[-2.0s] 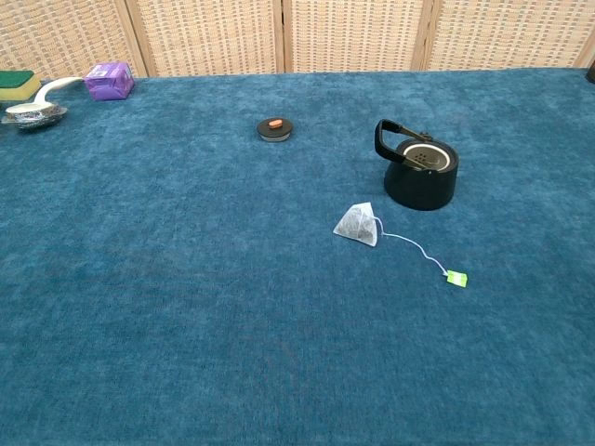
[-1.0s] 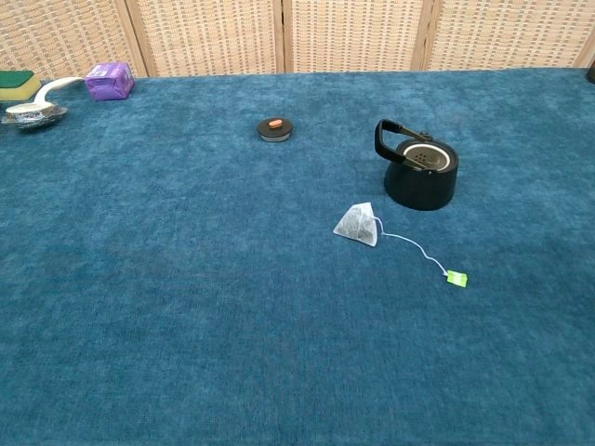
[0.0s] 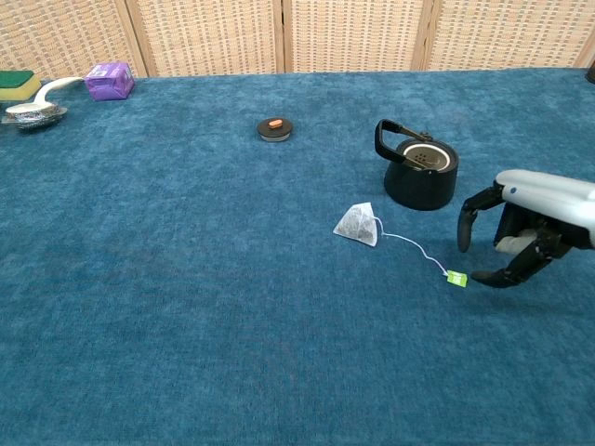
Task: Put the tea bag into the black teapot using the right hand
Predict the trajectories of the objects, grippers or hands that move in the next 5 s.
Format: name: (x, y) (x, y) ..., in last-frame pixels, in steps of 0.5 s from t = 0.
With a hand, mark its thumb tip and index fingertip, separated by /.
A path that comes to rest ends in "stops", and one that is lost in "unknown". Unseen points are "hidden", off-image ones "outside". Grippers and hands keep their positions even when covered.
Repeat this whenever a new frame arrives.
white tea bag: (358, 225) (358, 225) (358, 225) (358, 225) (358, 225) (358, 225) (358, 225) (358, 225) (358, 225) (358, 225) (380, 223)
right robot hand: (473, 276)/(463, 249) (458, 285)/(451, 260) (458, 290)/(455, 268) (463, 289)/(462, 275) (462, 288)/(463, 277) (461, 286)/(464, 277) (460, 283)/(465, 276) (463, 275)/(468, 268) (470, 262)/(474, 255) (479, 210)/(485, 203) (486, 145)/(492, 135)

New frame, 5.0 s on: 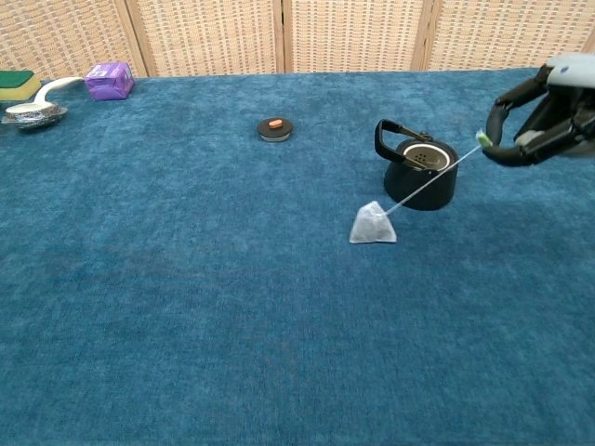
white tea bag: (373, 225) (477, 189) (432, 159) (438, 146) (426, 148) stops
right robot hand: (485, 151)/(492, 141) (491, 60)/(500, 47) (483, 11)/(490, 3) (480, 16)/(487, 3) (468, 51)/(476, 38) (506, 110)/(512, 99) (528, 158)/(513, 149) (531, 164)/(491, 145) (510, 142)/(463, 124) (489, 146)/(445, 131) (472, 157)/(431, 144)

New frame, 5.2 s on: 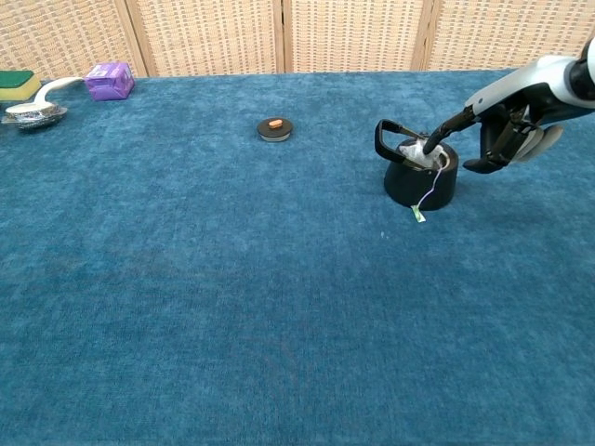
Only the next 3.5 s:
right robot hand: (465, 164)/(426, 151) (452, 170)/(419, 158) (445, 174)/(414, 160) (461, 176)/(425, 161) (476, 154)/(436, 138) (507, 113)/(467, 86) (545, 83)/(506, 45) outside

